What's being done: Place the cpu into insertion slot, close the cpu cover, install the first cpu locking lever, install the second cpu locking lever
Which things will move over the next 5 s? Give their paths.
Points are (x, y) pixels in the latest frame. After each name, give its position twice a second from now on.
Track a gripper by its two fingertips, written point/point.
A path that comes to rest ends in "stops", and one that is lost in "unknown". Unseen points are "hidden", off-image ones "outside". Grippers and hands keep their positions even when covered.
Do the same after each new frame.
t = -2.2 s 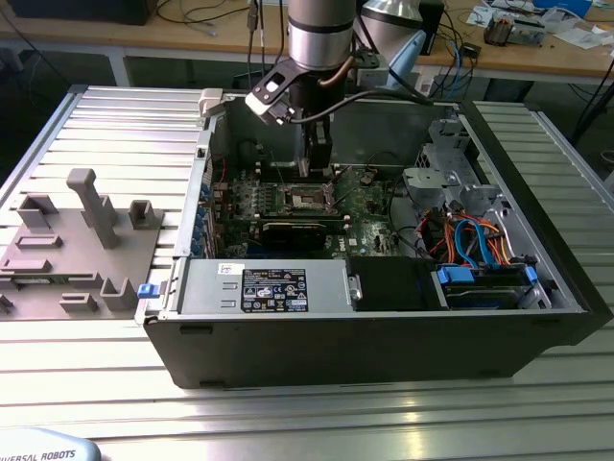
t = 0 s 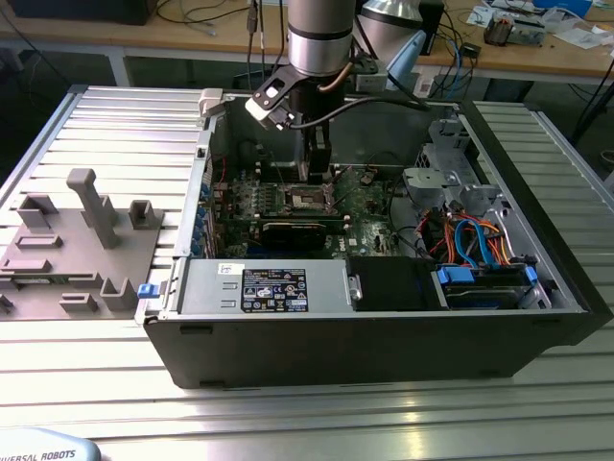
square silver cpu: (311, 172) (311, 173) (310, 175) (310, 176) (309, 178) (309, 180) (308, 181) stops
gripper: (314, 183)/(311, 165) (314, 184)/(311, 166) (313, 186)/(310, 168) (312, 186)/(309, 169) (311, 188)/(308, 170) (311, 190)/(308, 172) stops

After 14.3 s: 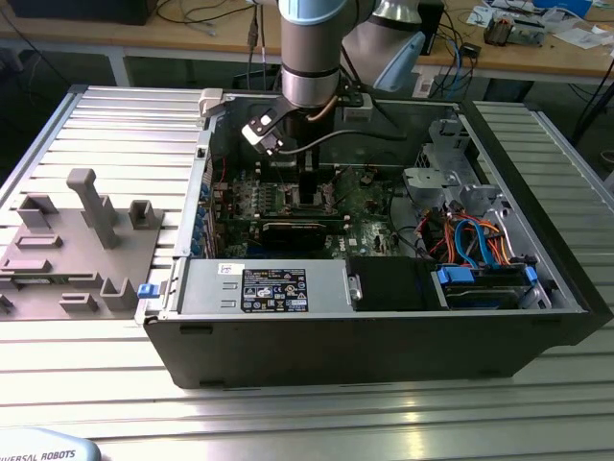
gripper: (306, 201)/(305, 181) (306, 199)/(306, 186) (306, 195)/(306, 192) (307, 193)/(307, 193) (310, 191)/(310, 191) (311, 182)/(311, 181) (312, 175)/(312, 175) (312, 168)/(312, 168) stops

